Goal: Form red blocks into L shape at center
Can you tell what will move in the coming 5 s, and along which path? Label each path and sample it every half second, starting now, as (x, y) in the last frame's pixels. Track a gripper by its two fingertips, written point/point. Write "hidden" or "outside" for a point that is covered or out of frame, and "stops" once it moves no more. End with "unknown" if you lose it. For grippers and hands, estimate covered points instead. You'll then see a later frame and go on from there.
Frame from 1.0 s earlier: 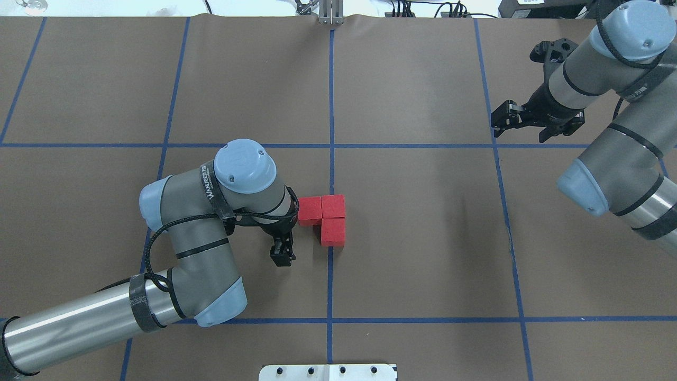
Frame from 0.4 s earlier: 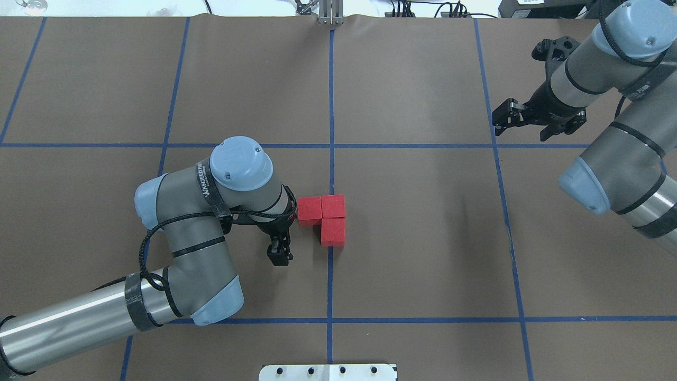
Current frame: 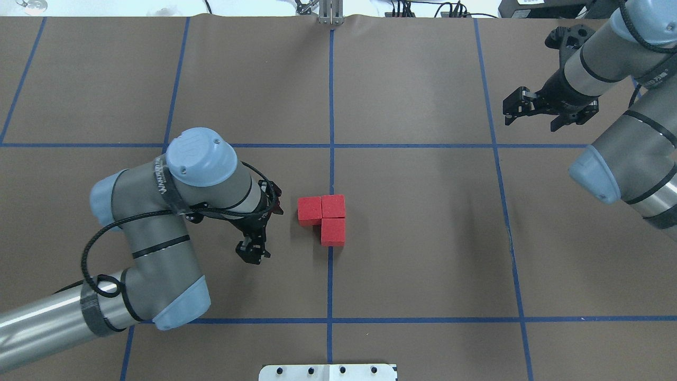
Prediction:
robot's left gripper: (267, 253)/(279, 214) (169, 235)/(201, 202) (27, 182)/(72, 165) outside outside outside outside outside outside stops
robot's right gripper: (508, 122)/(550, 127) (542, 100)/(584, 105) (609, 87)/(652, 88) (643, 88)/outside (667, 100)/outside outside outside outside outside outside outside

